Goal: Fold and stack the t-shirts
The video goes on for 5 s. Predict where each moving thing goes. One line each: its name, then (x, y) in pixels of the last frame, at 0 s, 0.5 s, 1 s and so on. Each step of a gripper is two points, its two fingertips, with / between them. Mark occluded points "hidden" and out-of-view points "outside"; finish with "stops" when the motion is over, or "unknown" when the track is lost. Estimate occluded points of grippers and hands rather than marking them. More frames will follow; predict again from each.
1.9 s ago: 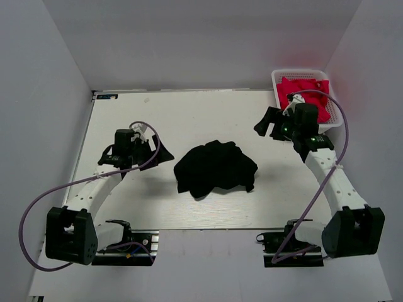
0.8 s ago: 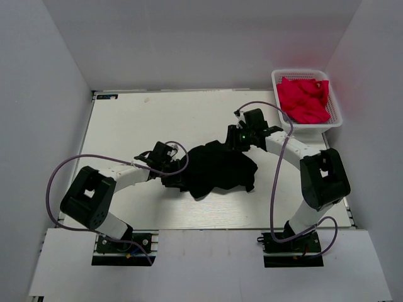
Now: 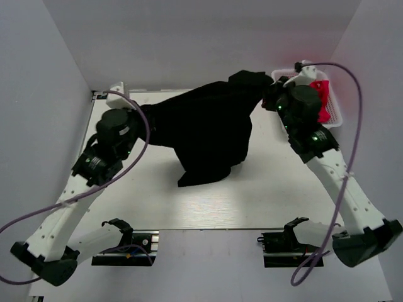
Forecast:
black t-shirt: (205, 123) (207, 102) (201, 127) (212, 152) (217, 167) (215, 168) (210, 165) (205, 155) stops
robot's left gripper: (154, 112)/(154, 112) (114, 81)/(114, 81) (103, 52)/(103, 52) (146, 99)/(166, 93) (154, 111)/(173, 108) (167, 122)/(185, 120) (144, 161)/(162, 153) (142, 160)/(160, 152) (144, 140)/(162, 132) (142, 207)/(159, 195) (138, 205)/(152, 195)
robot's right gripper: (263, 87)/(263, 87) (324, 45)/(324, 45) (349, 18)/(349, 18) (244, 71)/(246, 71) (234, 110)/(253, 111) (238, 175)/(255, 178) (235, 160)/(253, 162) (233, 124)/(250, 124) (230, 128)/(248, 125) (233, 152)/(250, 151) (232, 153)/(249, 152)

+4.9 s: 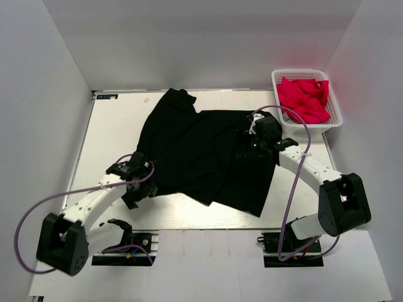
black t-shirt: (207, 153) (207, 153) (207, 153) (207, 153) (207, 152) (199, 162) (198, 160) (195, 155) (189, 143) stops
robot's left gripper: (138, 206)/(153, 195) (142, 197)/(155, 187) (145, 197)/(152, 192) (151, 190)/(151, 190) (154, 195)/(154, 195) (153, 201)/(173, 191) (161, 152)/(179, 145) (151, 129)/(167, 121) (141, 112)/(157, 105) (140, 113)/(157, 106) (129, 188)/(146, 174)
robot's right gripper: (232, 152)/(249, 151) (232, 152)/(249, 152) (233, 153)/(250, 153) (234, 154)/(252, 154) (238, 159)/(256, 161) (239, 163)/(257, 165) (245, 155)/(262, 159) (245, 142)/(262, 146) (243, 124)/(260, 125) (244, 133)/(262, 134) (247, 159)/(264, 164)

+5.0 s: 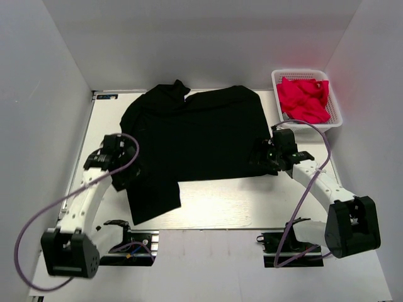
black t-shirt: (189, 143) (189, 143) (189, 143) (189, 142) (189, 142) (189, 142) (189, 143) (193, 147) (195, 139) (195, 132) (195, 128)
robot's left gripper: (130, 185)/(147, 171) (134, 215)/(150, 199) (136, 220)/(151, 205) (141, 216)/(149, 208) (145, 208)/(145, 208) (146, 203)/(146, 203) (145, 205)/(145, 205) (147, 210)/(147, 210) (152, 177)/(152, 177) (150, 143)/(150, 143) (149, 125)/(149, 125)
robot's right gripper: (247, 159)/(264, 164) (245, 160)/(262, 165) (245, 156)/(262, 161) (248, 157)/(264, 162) (258, 166)/(274, 174) (263, 171)/(271, 176) (270, 171)/(270, 171) (274, 180)/(274, 180) (271, 167)/(271, 167) (270, 145)/(270, 145) (269, 135)/(269, 135)

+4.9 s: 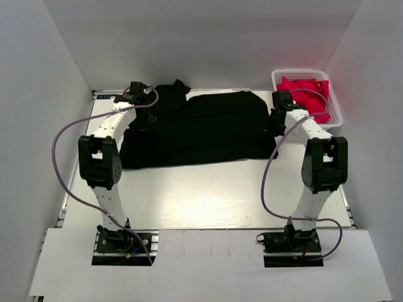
black t-shirt: (195, 128) (195, 127) (195, 128) (195, 143) (194, 158) stops
robot's left gripper: (151, 129)/(151, 129) (141, 116)/(156, 106) (138, 153)/(154, 142) (137, 170)/(152, 157) (137, 187)/(152, 173) (148, 175)/(163, 162) (145, 173)/(155, 164) (149, 153)/(149, 153) (141, 148)/(146, 144) (133, 150)/(149, 138) (134, 193)/(150, 179)
robot's right gripper: (270, 135)/(270, 135) (263, 129)/(274, 133) (246, 137)/(263, 141) (248, 151)/(264, 157) (244, 172)/(262, 177) (240, 165)/(258, 170) (241, 162)/(258, 168) (241, 160)/(259, 165) (242, 161)/(259, 165) (245, 158)/(263, 162) (245, 173)/(263, 180)

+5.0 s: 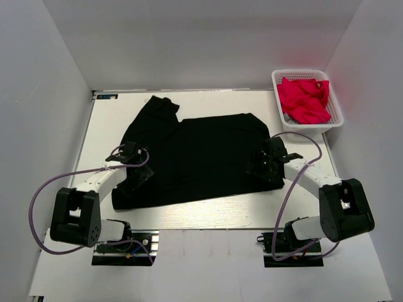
black t-shirt: (193, 158) (190, 163) (188, 167) (188, 167) (188, 167) (188, 167) (188, 167) (188, 163) (188, 151) (188, 155) (188, 161)
robot's left gripper: (134, 194)/(150, 181) (131, 195)/(146, 179) (131, 121)/(146, 107) (137, 109)/(152, 102) (136, 110)/(150, 108) (144, 108)/(144, 108) (138, 108)/(138, 108) (134, 103)/(134, 103) (138, 91)/(138, 91) (131, 107)/(131, 107) (123, 133)/(123, 133)
robot's right gripper: (245, 174)/(263, 180) (245, 182)/(262, 188) (242, 133)/(260, 138) (240, 121)/(258, 124) (243, 124)/(261, 127) (241, 123)/(258, 126) (242, 124)/(255, 125) (247, 119)/(248, 119) (249, 111)/(249, 111) (250, 117)/(250, 117) (256, 127)/(256, 127)

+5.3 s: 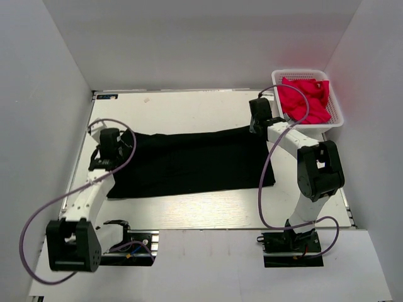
black t-shirt: (188, 163) (188, 164) (188, 165) (188, 165) (187, 165) (186, 165) (186, 166) (185, 166) (185, 163) (187, 156) (190, 152)
robot's left gripper: (122, 145)/(122, 145) (126, 181)/(136, 170) (126, 162)/(139, 146) (134, 159)/(148, 146) (131, 159)/(145, 146) (128, 160)/(143, 147) (128, 160)/(143, 148) (125, 161)/(139, 149) (124, 160)/(139, 149) (134, 130)/(148, 120) (197, 99)/(206, 90)
robot's right gripper: (258, 127)/(258, 127) (254, 147)/(269, 150) (249, 139)/(268, 142) (238, 143)/(256, 143) (261, 159)/(280, 163) (251, 151)/(271, 156) (230, 137)/(248, 138) (242, 149)/(260, 152) (237, 141)/(256, 143) (224, 163)/(241, 164) (193, 217)/(205, 208)

